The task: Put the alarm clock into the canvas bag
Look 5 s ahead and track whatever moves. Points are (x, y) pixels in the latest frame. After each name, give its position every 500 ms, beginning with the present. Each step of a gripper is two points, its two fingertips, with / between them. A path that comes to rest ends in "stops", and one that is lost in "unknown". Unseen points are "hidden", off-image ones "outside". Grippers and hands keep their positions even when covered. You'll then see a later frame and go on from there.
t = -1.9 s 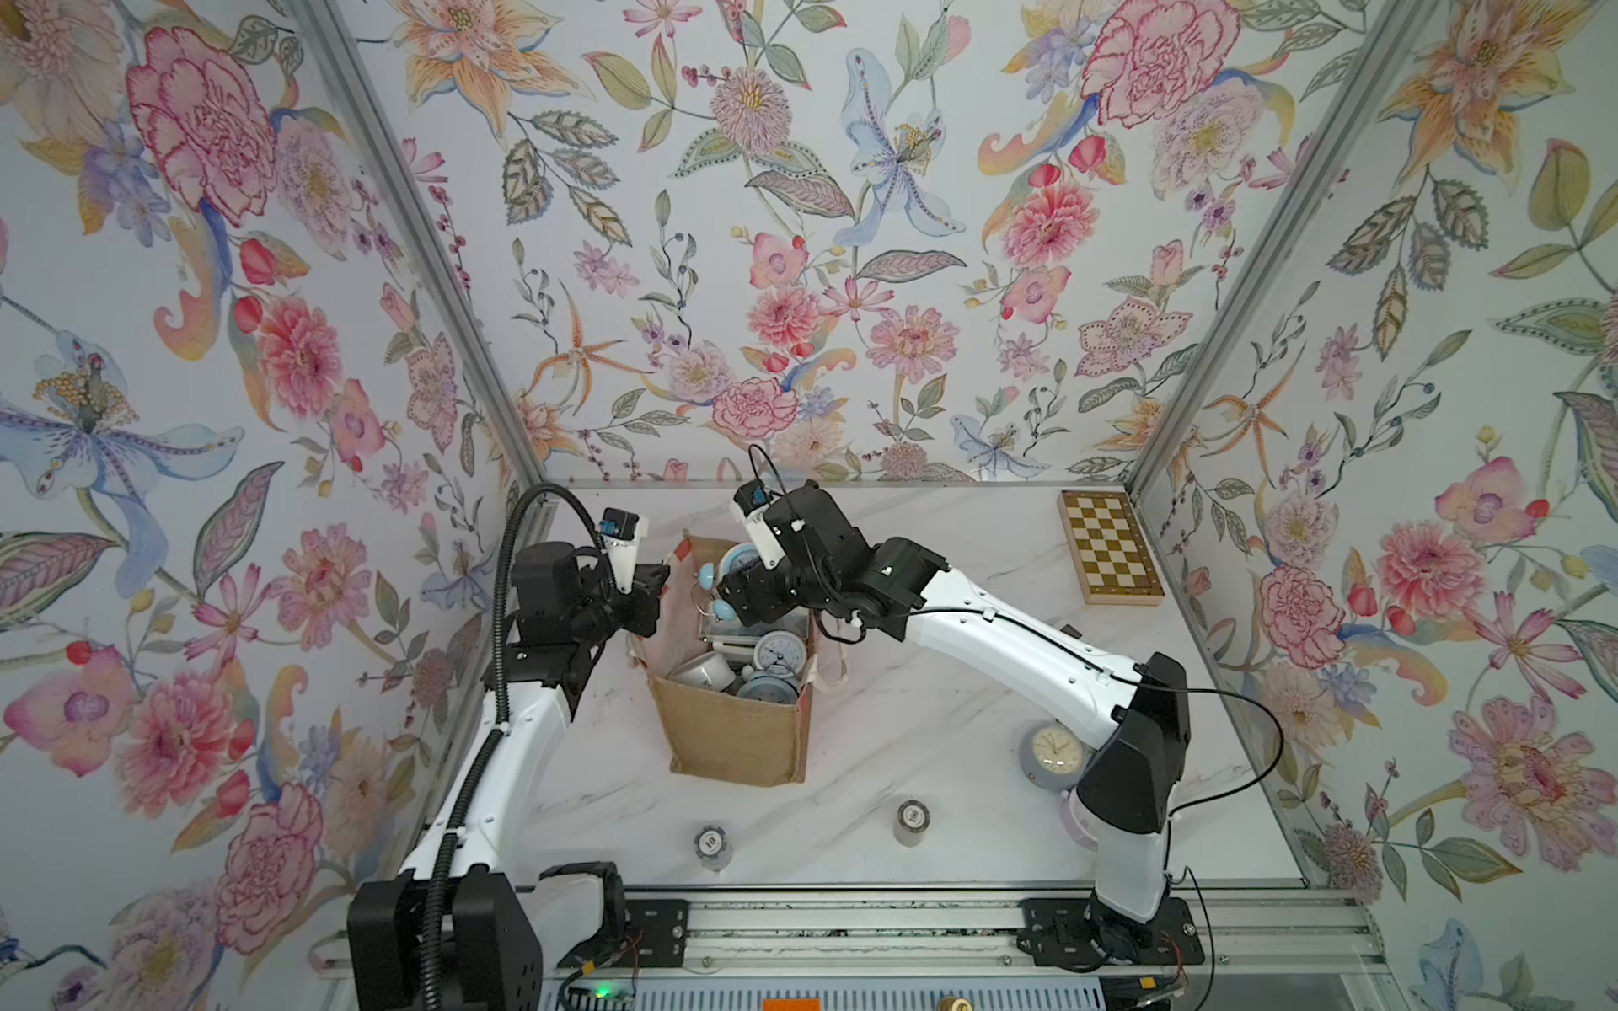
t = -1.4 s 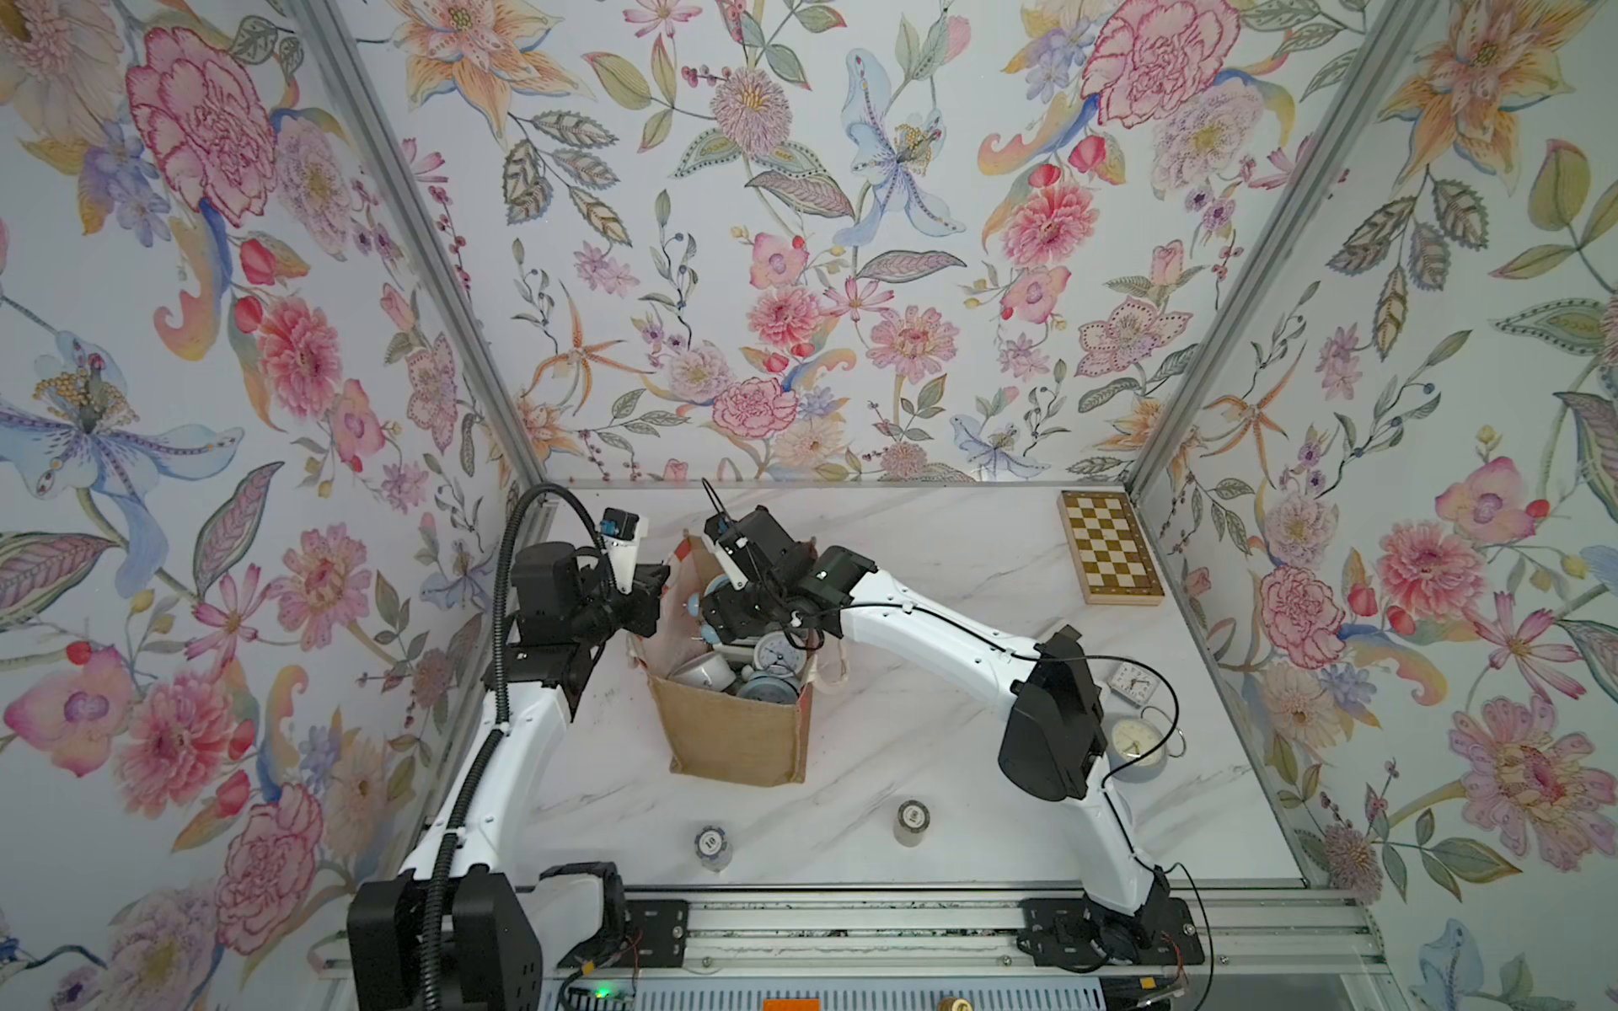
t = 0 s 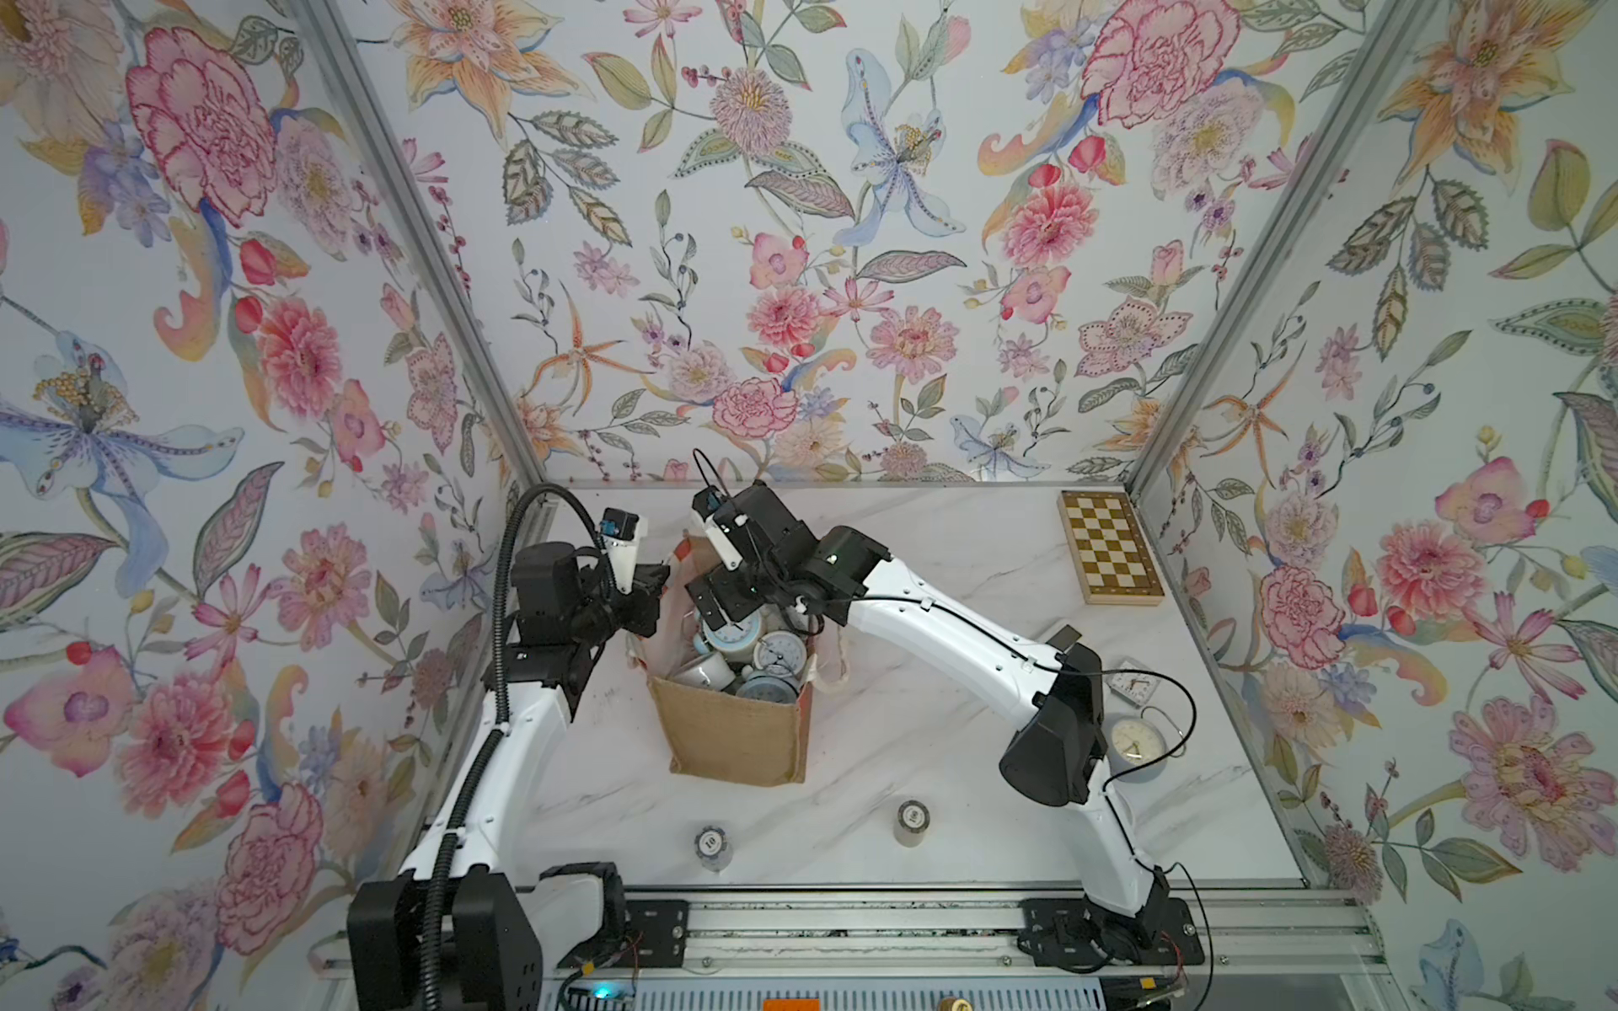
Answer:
white rectangular digital clock: (1059, 645) (1059, 645) (1059, 645) (1059, 645) (1059, 645) (1059, 645) (1052, 635) (1043, 623) (1034, 612) (951, 562) (835, 552)
robot's right gripper: (694, 596)/(750, 557) (750, 561)/(812, 526) (903, 568)/(971, 554) (1014, 623)/(1081, 635) (1042, 633)/(1102, 657) (1030, 632)/(1080, 655) (1022, 632)/(1065, 649) (1020, 632)/(1052, 644) (1009, 602)/(1041, 613) (936, 542)/(966, 552) (823, 531)/(853, 532)

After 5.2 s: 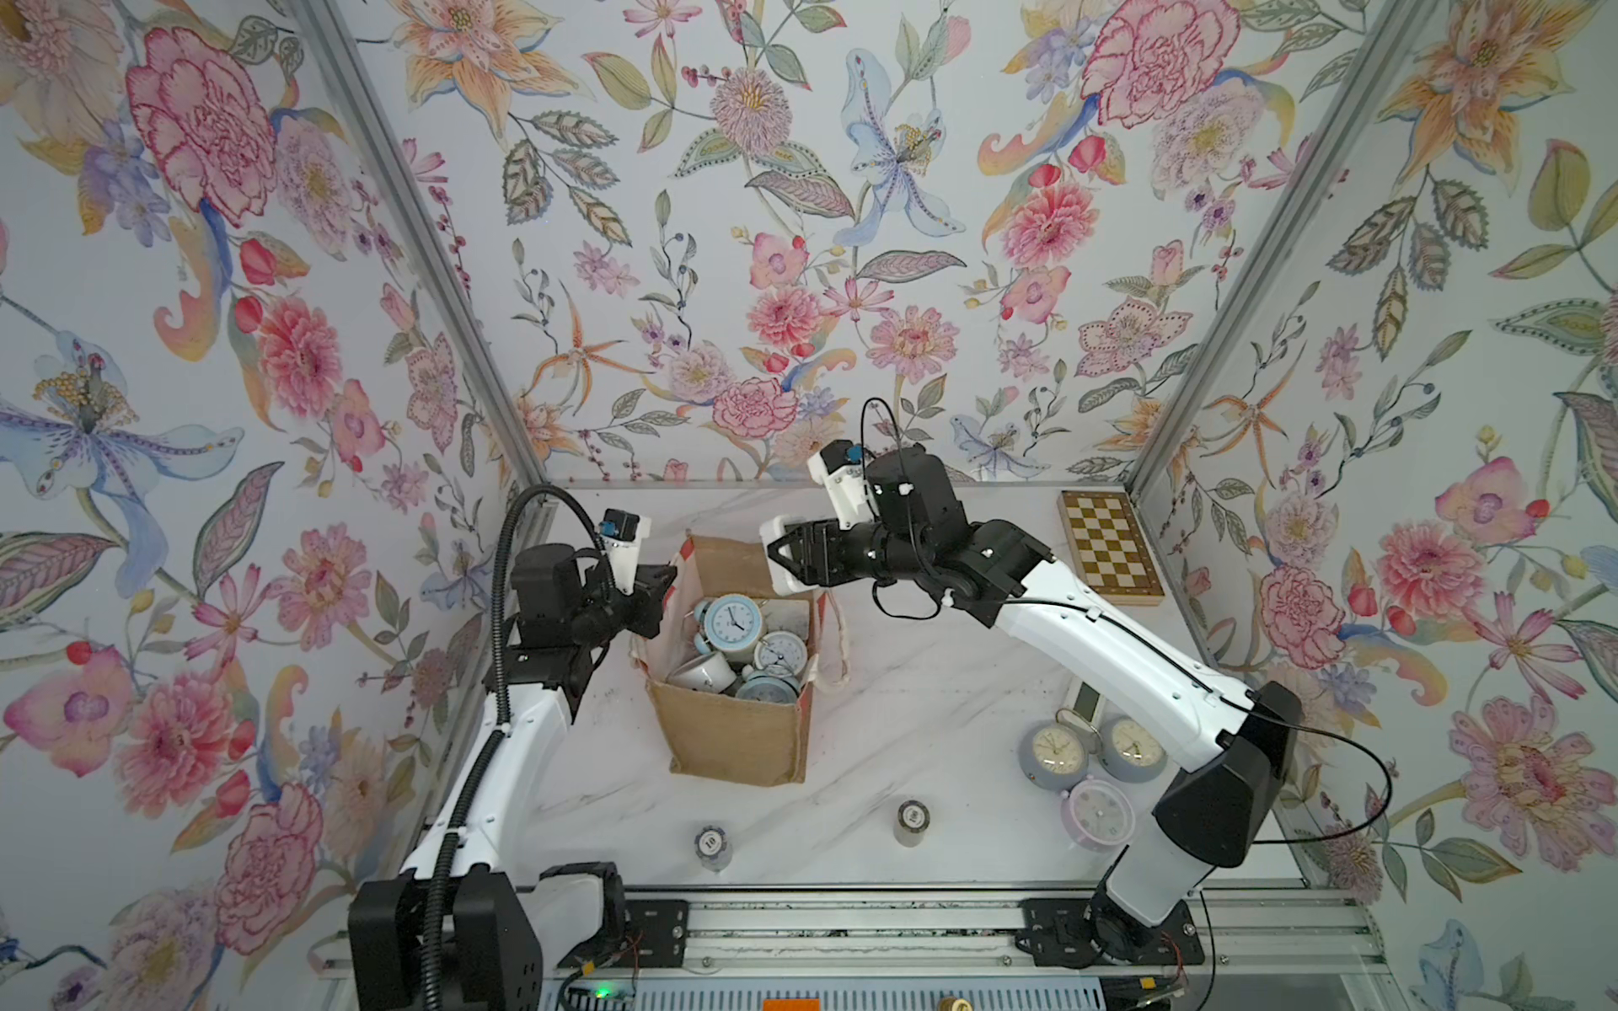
white rectangular digital clock: (784, 556) (756, 598) (729, 640) hidden (726, 667) stops
robot's right gripper: (772, 550)/(802, 544) (697, 652)/(724, 641) (698, 680)/(725, 667) (710, 702)/(748, 670) (703, 683)/(751, 642) (750, 605)/(809, 566) (874, 575)/(941, 551) (968, 631)/(1038, 631) (1008, 711)/(1075, 737) (1028, 733)/(1095, 767) (1019, 731)/(1084, 765)

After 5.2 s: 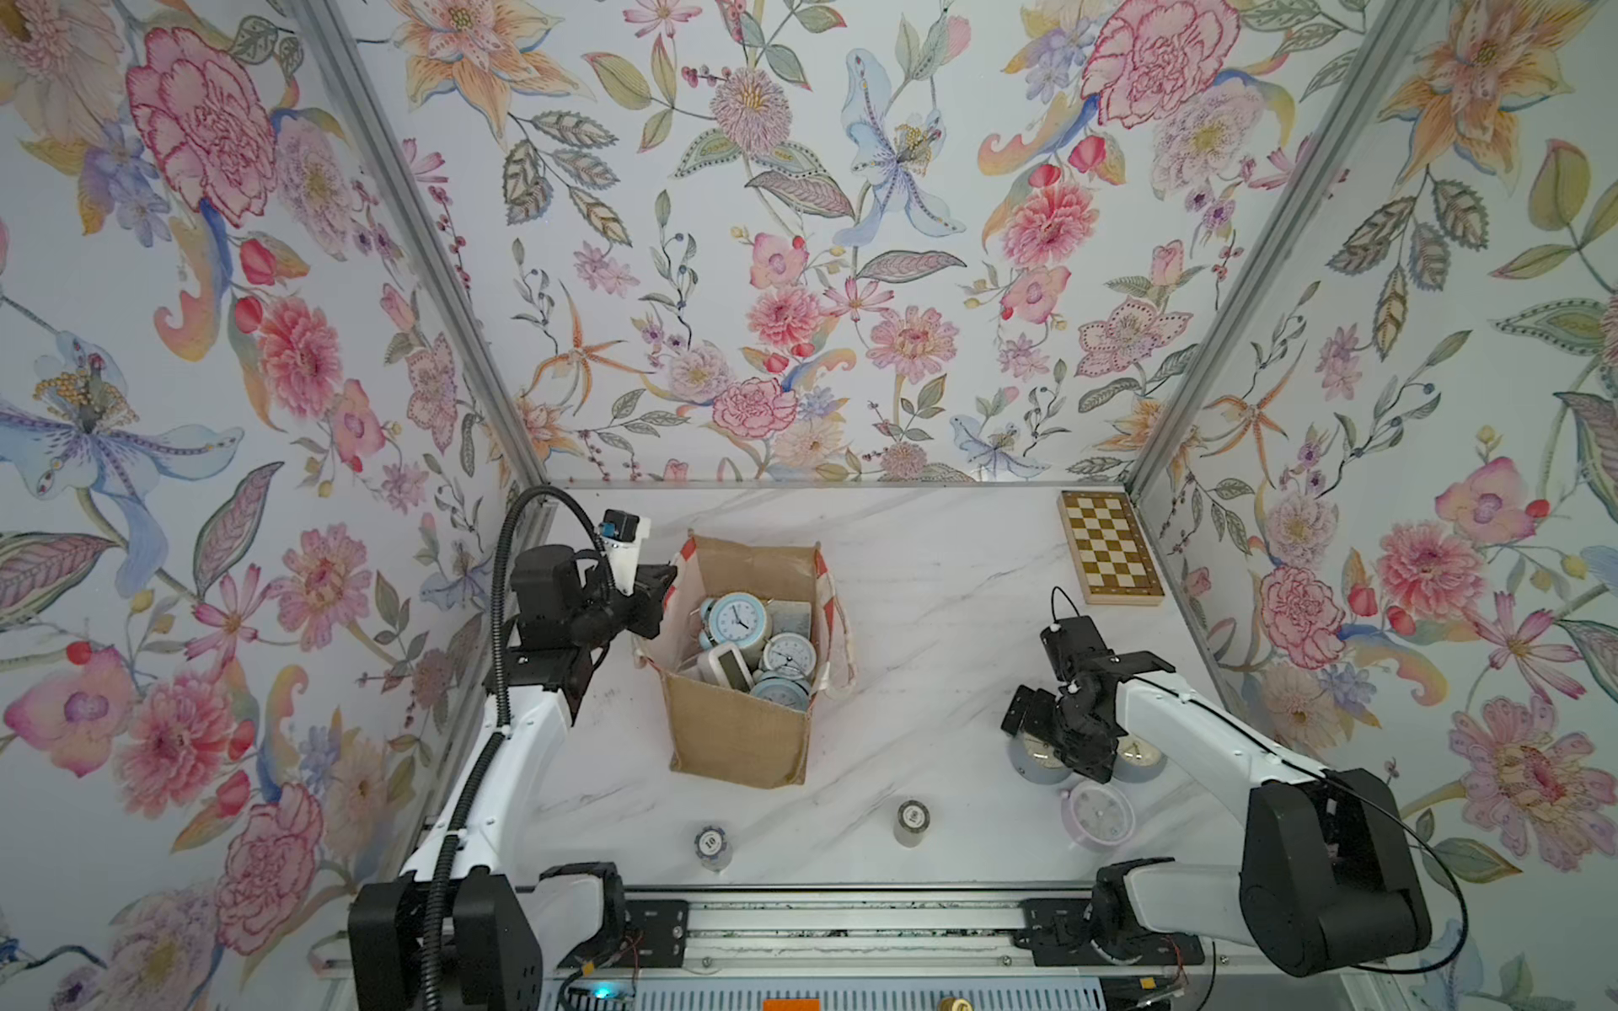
round gray-blue alarm clock: (1044, 751) (1041, 750) (1027, 728) (972, 679) (879, 634) (787, 588) (781, 618) (787, 637) (796, 639) stops
robot's right gripper: (1010, 733)/(1073, 768) (1008, 737)/(1065, 770) (1001, 729)/(1057, 760) (954, 654)/(1000, 675) (848, 586)/(891, 583) (754, 589)/(800, 569) (748, 633)/(802, 612) (759, 626)/(817, 611) (763, 614)/(828, 598) (771, 585)/(839, 567) (862, 548)/(934, 534)

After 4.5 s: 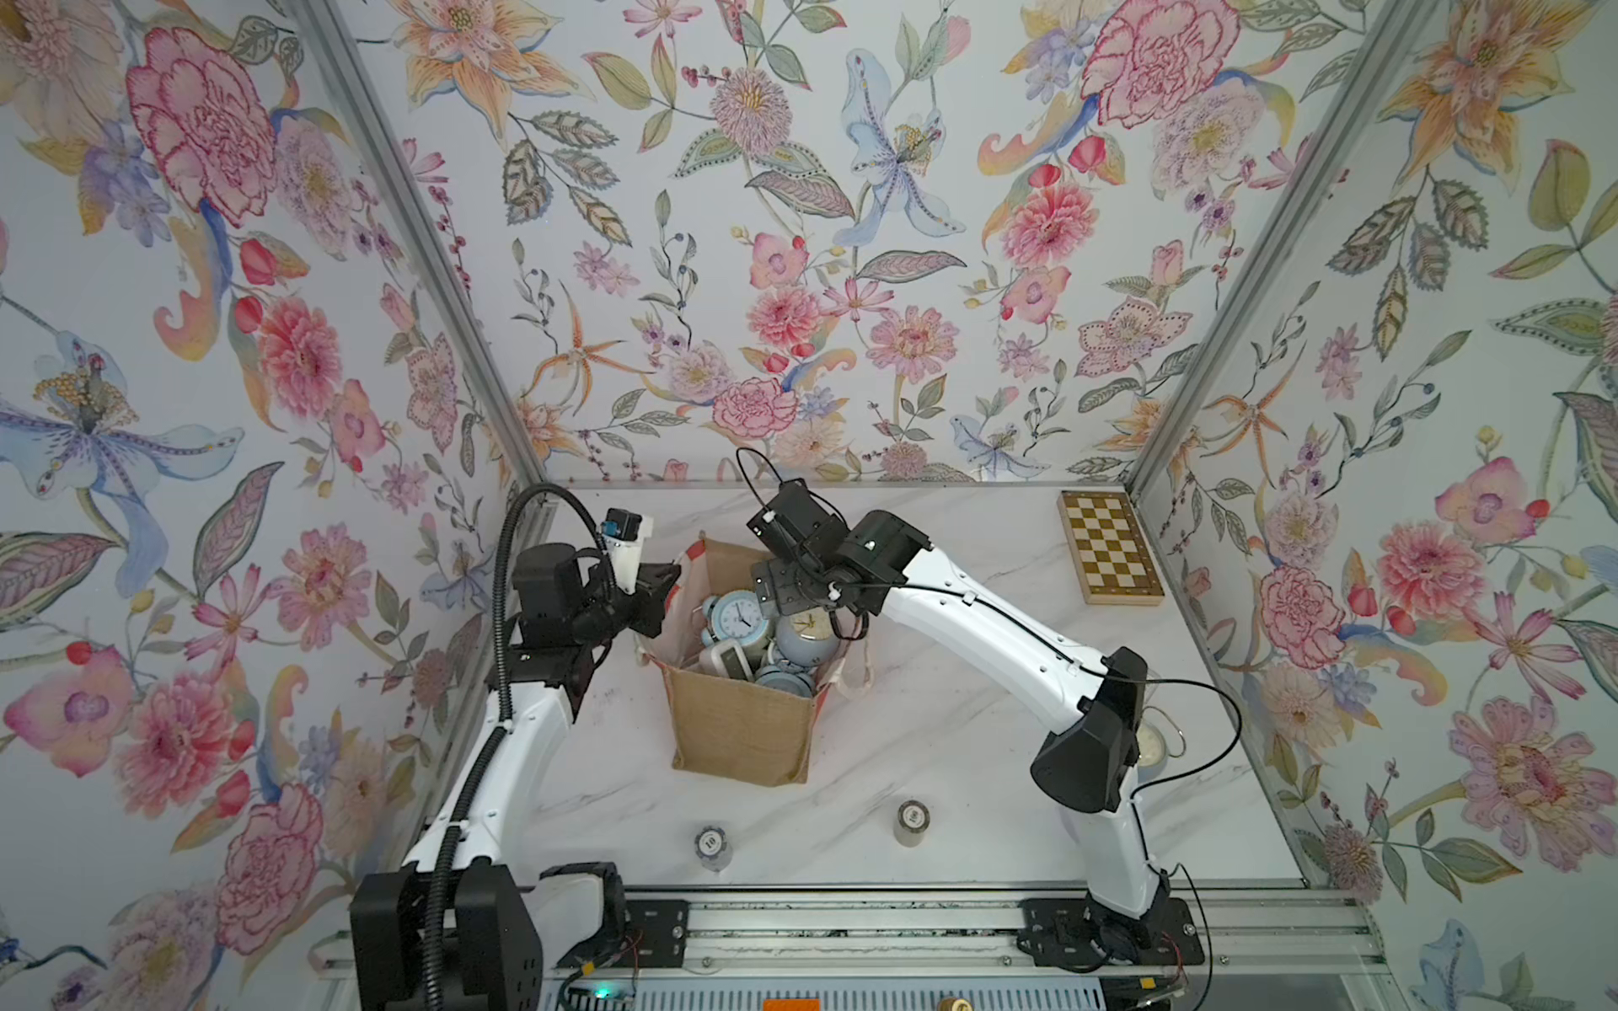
white rounded digital clock: hidden (1082, 703) (1082, 703) (1082, 703) (1082, 703) (1082, 703) (1080, 703) (1034, 654) (978, 594) (905, 548) (785, 576)
robot's right gripper: (771, 585)/(839, 567) (862, 548)/(934, 534) (996, 579)/(1070, 585) (1055, 641)/(1120, 671) (1063, 671)/(1116, 698) (1056, 681)/(1102, 702) (1053, 691)/(1097, 707) (1050, 693)/(1085, 704) (997, 599)/(1031, 605) (882, 535)/(916, 525) (761, 602)/(783, 574)

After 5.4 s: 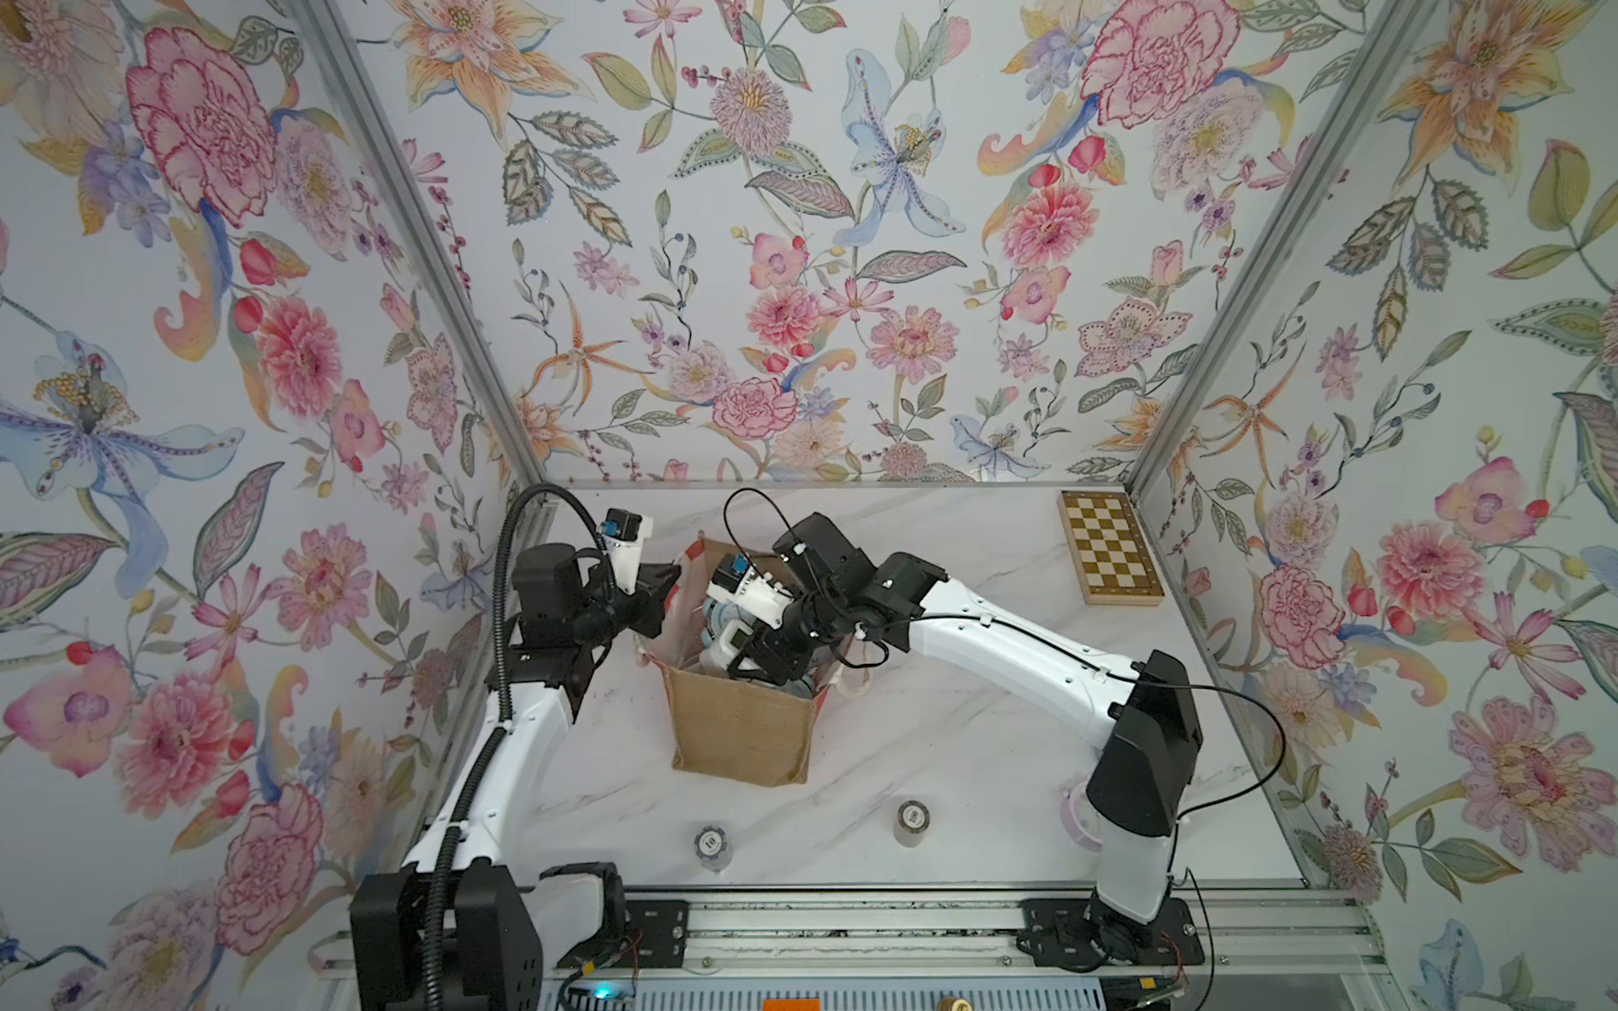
white rounded digital clock: (748, 645) (756, 670) (758, 677) stops
robot's right gripper: (732, 670)/(748, 641) (732, 697)/(746, 666) (737, 709)/(748, 676) (748, 722)/(761, 673) (755, 674)/(776, 629) (800, 645)/(826, 604) (905, 605)/(945, 583) (1036, 606)/(1085, 613) (1112, 635)/(1162, 659) (1117, 652)/(1170, 677) (1108, 669)/(1158, 694)

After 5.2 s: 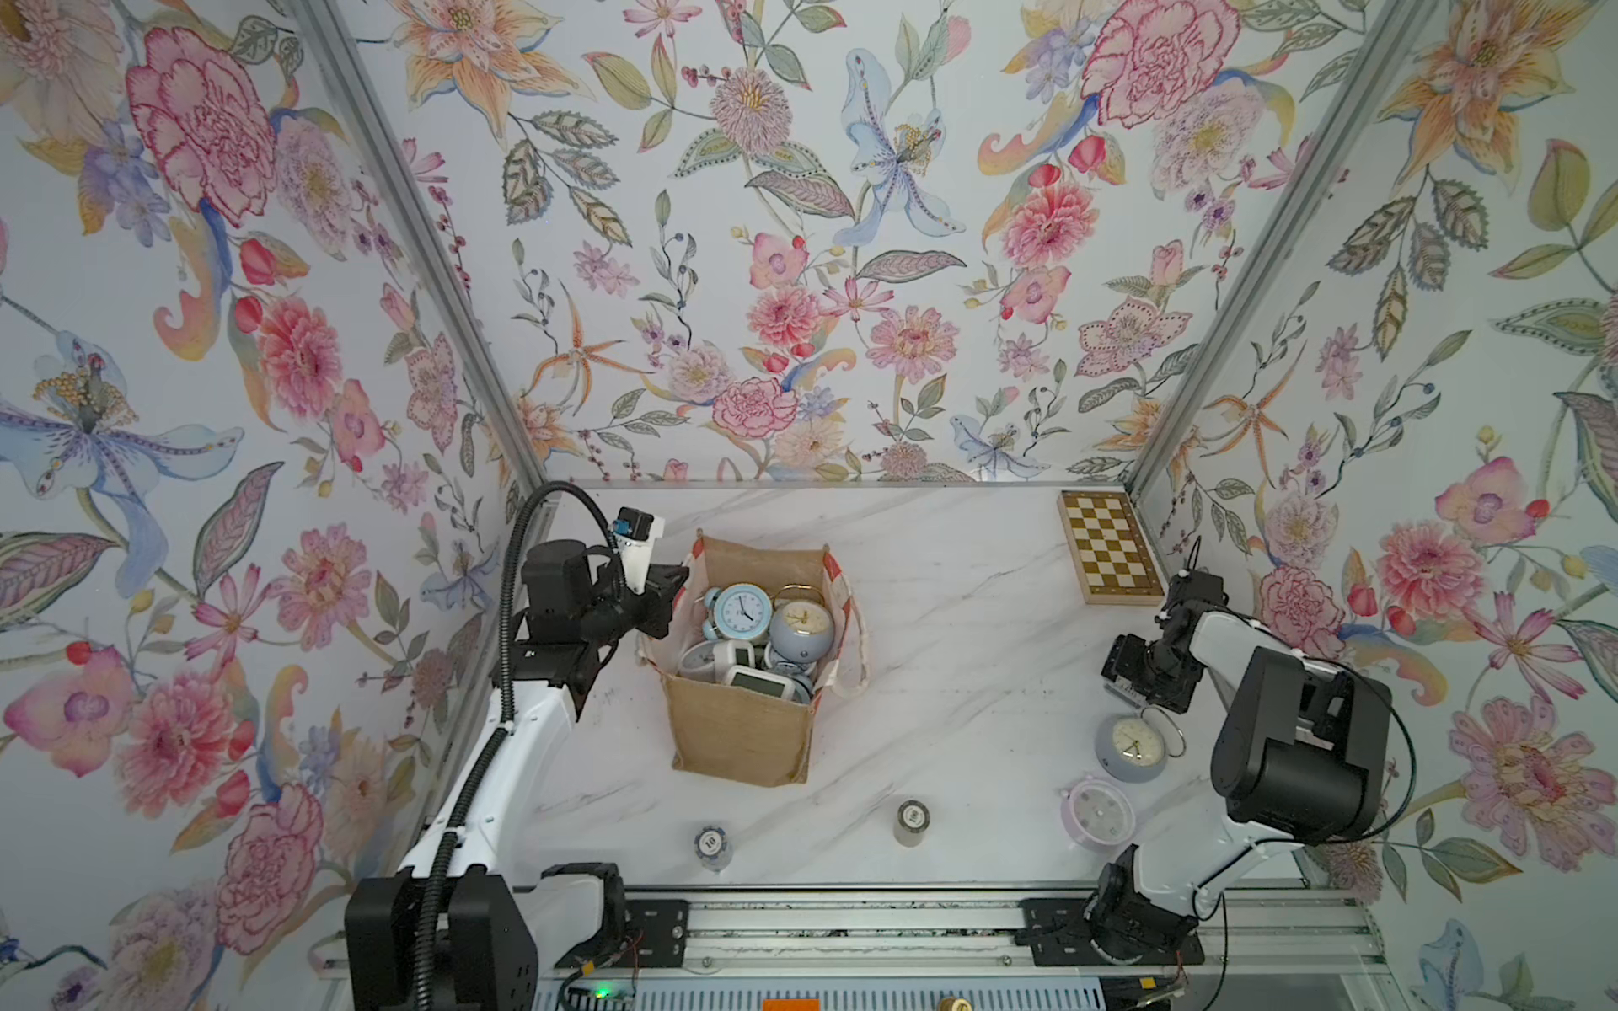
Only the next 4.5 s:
small square analog clock: (1133, 682) (1059, 640) (986, 598) (913, 556) (765, 608) (711, 665) (700, 685) stops
robot's right gripper: (1107, 677)/(1152, 699) (1108, 666)/(1145, 685) (1041, 591)/(1079, 601) (895, 565)/(931, 558) (736, 629)/(764, 607) (688, 702)/(709, 683) (684, 716)/(711, 695) (694, 711)/(733, 682) (733, 641)/(775, 613) (876, 612)/(933, 600)

